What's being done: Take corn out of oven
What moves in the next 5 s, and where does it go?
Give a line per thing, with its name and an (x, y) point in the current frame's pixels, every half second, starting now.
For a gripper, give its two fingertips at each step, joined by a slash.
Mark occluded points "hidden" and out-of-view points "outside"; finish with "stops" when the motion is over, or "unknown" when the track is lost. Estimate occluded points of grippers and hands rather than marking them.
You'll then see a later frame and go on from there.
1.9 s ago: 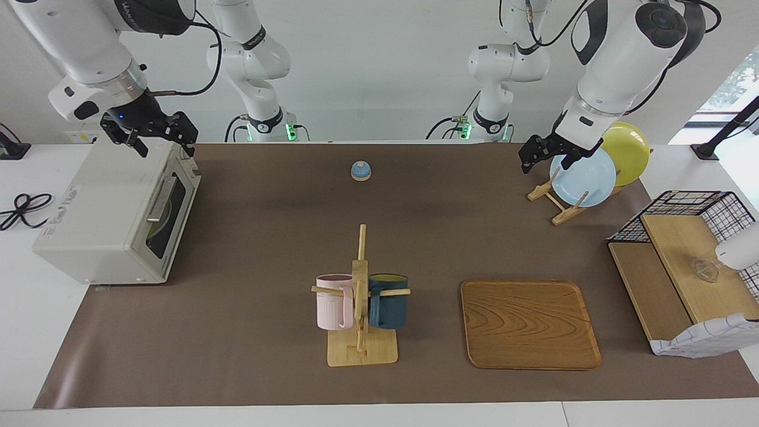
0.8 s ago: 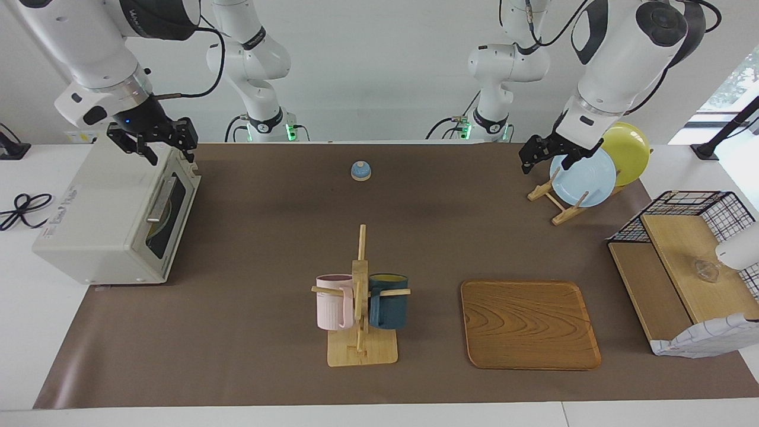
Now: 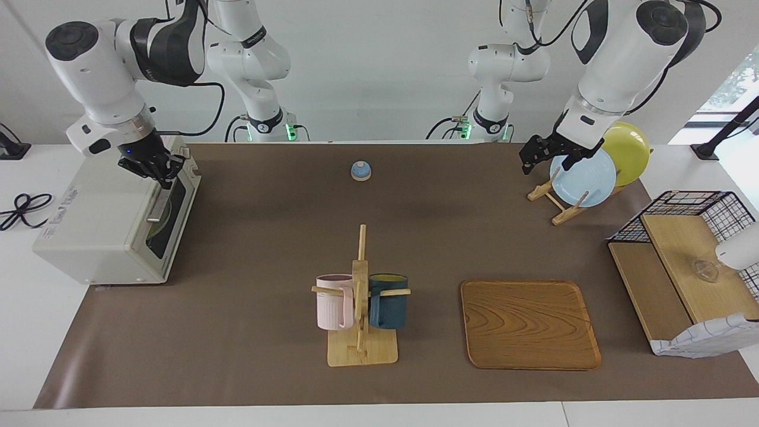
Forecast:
toaster oven door: (170, 217) (170, 217) (170, 217) (170, 217) (170, 217) (170, 217) (174, 217) (190, 222) (200, 227) (203, 229) (208, 234)
yellow corn cob: hidden hidden hidden hidden hidden hidden hidden (156, 211) (163, 211) (168, 211) (173, 212)
robot's right gripper: (167, 186)/(167, 186) (167, 188)/(167, 188) (163, 192)/(164, 192) (162, 192)/(163, 192) (164, 195)/(165, 195) (165, 197)/(165, 197) (184, 201)/(184, 201) (214, 218)/(215, 218) (229, 232)/(229, 232) (233, 237)/(233, 237) (240, 246)/(240, 246)

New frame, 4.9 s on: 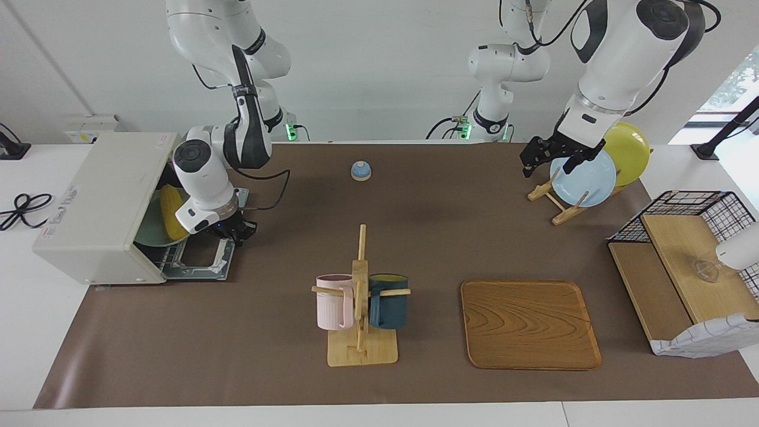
green plate: (163, 219) (164, 219) (166, 219) (167, 219) (168, 219) (167, 220) (180, 220) (241, 210) (322, 216) (360, 218) (367, 216)
yellow corn cob: (173, 212) (175, 212) (177, 212) (178, 212) (178, 212) (176, 212) (188, 211) (235, 205) (316, 212) (356, 215) (366, 212)
robot's right gripper: (239, 244)/(239, 244) (244, 246)/(245, 246) (223, 226)/(233, 227) (202, 222)/(214, 224) (197, 219)/(207, 220) (199, 220)/(203, 220) (208, 217)/(209, 217) (270, 206)/(271, 206) (362, 220)/(363, 220) (395, 221)/(395, 221) (397, 218)/(401, 220)

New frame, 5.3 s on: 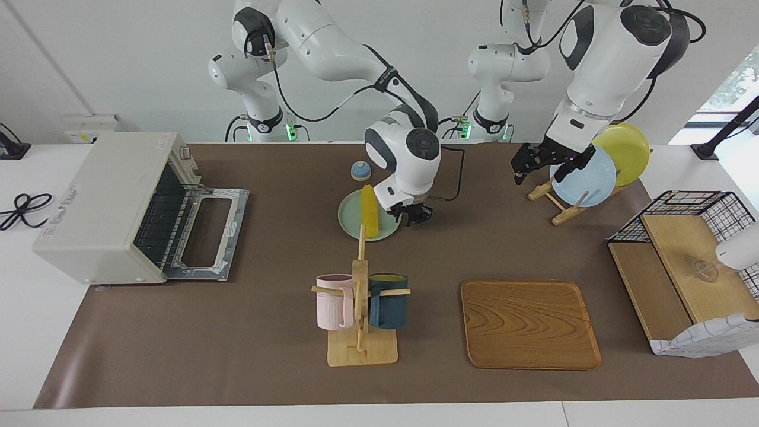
toaster oven door: (208, 234) (208, 234) (208, 234) (208, 234) (208, 234) (208, 234) (208, 234) (208, 234) (197, 225) (189, 222) (175, 217)
yellow corn cob: (369, 211) (362, 211) (366, 211) (365, 211) (367, 211) (368, 211) (372, 211) (374, 212) (454, 228) (482, 251) (520, 297)
robot's left gripper: (522, 180)/(559, 177) (519, 180)/(556, 177) (465, 179)/(502, 182) (385, 198)/(419, 203) (354, 212)/(386, 215) (354, 219)/(385, 222) (357, 221)/(385, 224) (364, 225)/(381, 225) (447, 242)/(467, 240) (509, 280)/(529, 277) (520, 316)/(539, 312)
robot's right gripper: (397, 221)/(407, 225) (359, 218)/(369, 220) (292, 229)/(292, 229) (255, 236)/(255, 236) (253, 238)/(253, 238) (246, 237)/(246, 237) (239, 238)/(240, 238) (239, 237)/(239, 237) (223, 220)/(223, 220) (194, 206)/(194, 206) (176, 199)/(176, 199)

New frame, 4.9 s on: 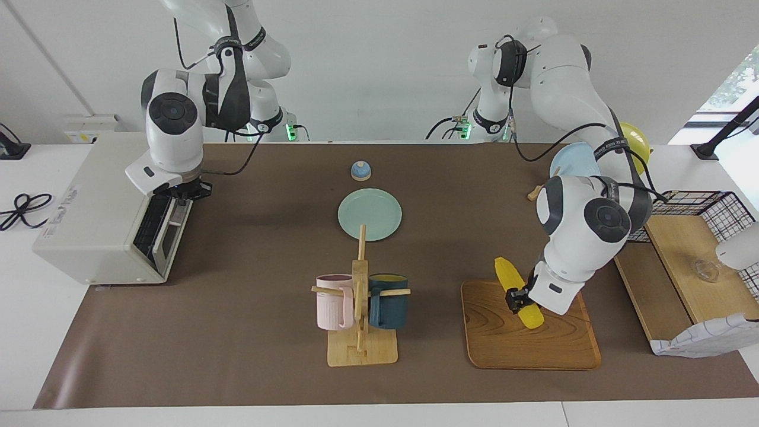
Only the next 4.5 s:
yellow corn cob: (518, 293) (523, 306) (521, 312) (520, 315) stops
robot's left gripper: (518, 310)/(538, 306) (525, 324)/(544, 320) (524, 328)/(542, 323) (521, 332)/(539, 327) (521, 332)/(540, 328) (521, 321)/(555, 313) (539, 255)/(575, 246) (545, 182)/(583, 175) (536, 140)/(574, 134) (532, 147)/(568, 141)
robot's right gripper: (180, 201)/(181, 201) (164, 193)/(164, 193) (169, 176)/(170, 176) (187, 162)/(190, 162) (169, 161)/(205, 161) (165, 160)/(207, 160) (167, 155)/(210, 155) (165, 149)/(208, 149) (160, 150)/(202, 151) (160, 150)/(202, 151)

